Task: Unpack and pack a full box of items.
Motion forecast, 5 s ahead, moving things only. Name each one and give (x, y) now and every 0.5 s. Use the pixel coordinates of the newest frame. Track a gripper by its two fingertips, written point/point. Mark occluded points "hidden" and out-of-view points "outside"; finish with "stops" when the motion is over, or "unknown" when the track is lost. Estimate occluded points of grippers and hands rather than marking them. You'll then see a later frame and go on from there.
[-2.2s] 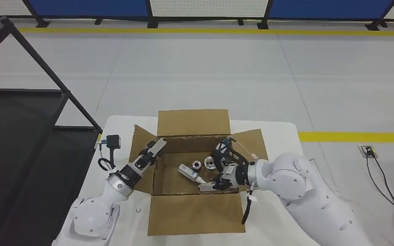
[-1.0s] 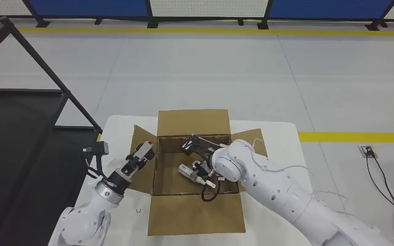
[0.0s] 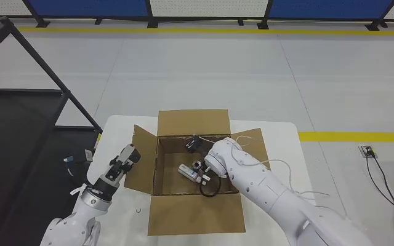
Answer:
large silver metal cylinder: hidden hidden hidden hidden (217, 152) (257, 142) (283, 147) (288, 158) (285, 165) (282, 166) (282, 166)
robot's left gripper: (134, 151)/(131, 146) (132, 149)/(128, 145) (135, 147)/(131, 142) (138, 146)/(136, 140) (137, 146)/(134, 140) (146, 145)/(145, 139) (149, 145)/(149, 138) (151, 144)/(152, 137) (152, 144)/(153, 137) (149, 144)/(151, 137) (149, 144)/(150, 138)
robot's right gripper: (200, 173)/(221, 151) (205, 168)/(215, 159) (203, 162)/(213, 152) (202, 164)/(213, 153) (201, 162)/(213, 151) (243, 141)/(259, 137) (281, 148)/(298, 148) (285, 161)/(300, 159) (281, 166)/(295, 164) (277, 166)/(291, 164) (273, 167)/(295, 163)

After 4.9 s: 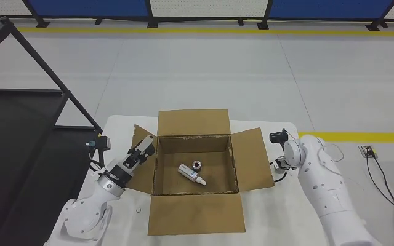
small silver metal cylinder: (196, 166) (196, 166) (196, 166) (196, 166) hidden hidden hidden hidden hidden hidden (205, 156)
robot's left gripper: (149, 145)/(150, 138) (149, 144)/(150, 137) (147, 145)/(148, 138) (135, 145)/(132, 138) (128, 146)/(124, 140) (128, 145)/(123, 139) (128, 144)/(124, 137) stops
robot's right gripper: (275, 167)/(292, 164) (271, 156)/(305, 154) (269, 131)/(308, 133) (212, 157)/(248, 138) (186, 175)/(214, 152) (185, 167)/(213, 152) (186, 168)/(210, 155) (192, 165)/(205, 158) (193, 168)/(206, 161) (194, 163)/(201, 160) (195, 158)/(201, 154)

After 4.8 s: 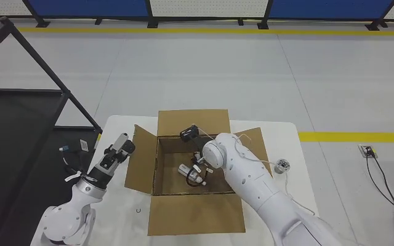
small silver metal cylinder: (198, 158) (215, 153) (275, 156) (278, 166) (280, 177) (281, 183) (281, 183) (281, 183) (281, 183) hidden hidden
robot's left gripper: (129, 142)/(124, 135) (131, 142)/(127, 135) (133, 142)/(129, 135) (138, 140)/(136, 133) (138, 141)/(137, 133) (138, 141)/(137, 133) (137, 140)/(136, 132) (137, 140)/(136, 133) (136, 141)/(135, 134) (131, 145)/(128, 138) (129, 146)/(125, 140)
robot's right gripper: (193, 159)/(199, 155) (208, 156)/(215, 152) (270, 155)/(279, 154) (288, 174)/(297, 174) (281, 182)/(290, 182) (277, 183)/(285, 182) (275, 182)/(286, 182) (273, 178)/(298, 177) (268, 152)/(307, 148) (216, 170)/(249, 146) (185, 181)/(209, 154)

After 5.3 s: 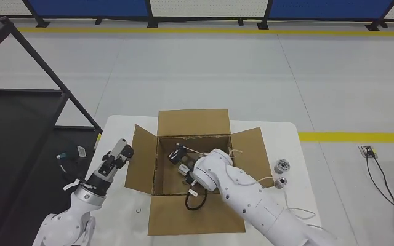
white plastic bottle: (191, 174) (191, 174) (191, 173) (192, 173) (192, 168) (192, 160) (192, 155) (191, 156) (198, 157) (213, 164) (214, 164)
robot's right gripper: (183, 184)/(205, 159) (184, 184)/(205, 162) (189, 180)/(200, 169) (190, 180)/(201, 169) (192, 174)/(198, 168) (197, 167)/(202, 161) (191, 159)/(196, 152) (193, 159)/(197, 152) (201, 165)/(205, 156) (217, 171)/(221, 162) (217, 172)/(221, 162)

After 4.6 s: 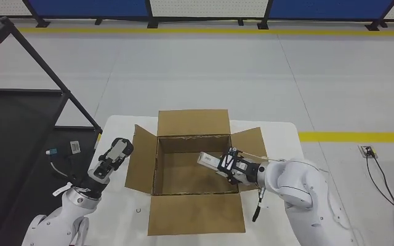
white plastic bottle: (213, 164) (214, 164) (239, 161) (270, 162) (282, 162) (284, 166) (302, 176) (296, 178) (299, 177) (295, 179) (293, 180)
robot's right gripper: (217, 171)/(221, 162) (218, 171)/(222, 162) (240, 169)/(246, 160) (267, 171)/(274, 163) (280, 172)/(287, 165) (283, 173)/(291, 166) (300, 185)/(308, 182) (295, 187)/(303, 185) (298, 186)/(306, 185) (296, 188)/(304, 187) (292, 190)/(305, 188)

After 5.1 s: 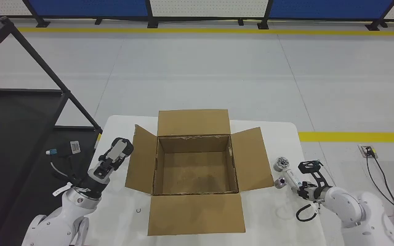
robot's left gripper: (126, 141)/(123, 143) (126, 141)/(123, 143) (126, 141)/(123, 143) (126, 141)/(123, 143) (126, 141)/(123, 143) (126, 141)/(123, 143) (126, 139)/(125, 140) (123, 139)/(120, 140) (90, 136)/(83, 140) (68, 147)/(63, 155) (72, 150)/(67, 158)
robot's right gripper: (292, 190)/(305, 188) (292, 190)/(305, 188) (292, 190)/(305, 188) (292, 190)/(305, 188) (292, 190)/(305, 188) (292, 190)/(305, 188) (287, 190)/(307, 186) (300, 184)/(300, 184) (290, 184)/(318, 178) (280, 195)/(300, 180) (274, 196)/(291, 185)

